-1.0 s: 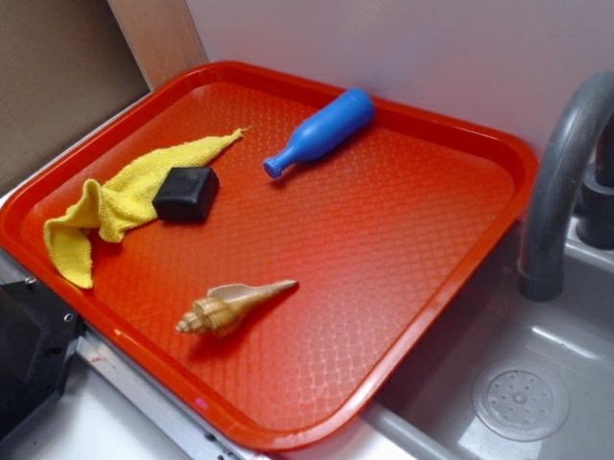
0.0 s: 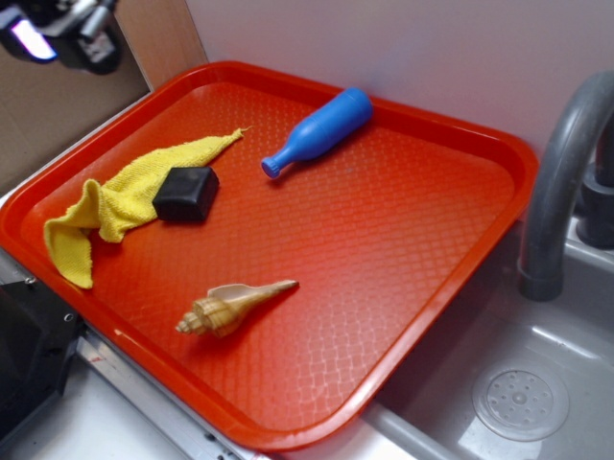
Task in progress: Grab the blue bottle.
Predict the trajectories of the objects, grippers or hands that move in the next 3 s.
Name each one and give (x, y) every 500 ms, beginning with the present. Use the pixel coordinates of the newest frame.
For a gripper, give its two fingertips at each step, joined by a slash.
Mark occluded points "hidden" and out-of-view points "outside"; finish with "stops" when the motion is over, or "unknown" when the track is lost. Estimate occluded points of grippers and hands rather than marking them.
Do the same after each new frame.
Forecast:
blue plastic bottle: (323, 128) (319, 126) (321, 127) (309, 126) (296, 124) (284, 123) (179, 40)
black robot gripper: (36, 57)/(96, 69) (169, 81)/(230, 96) (248, 92)/(305, 113) (253, 100)/(306, 128) (259, 108)/(307, 143) (265, 115)/(309, 158) (169, 40)/(223, 77)

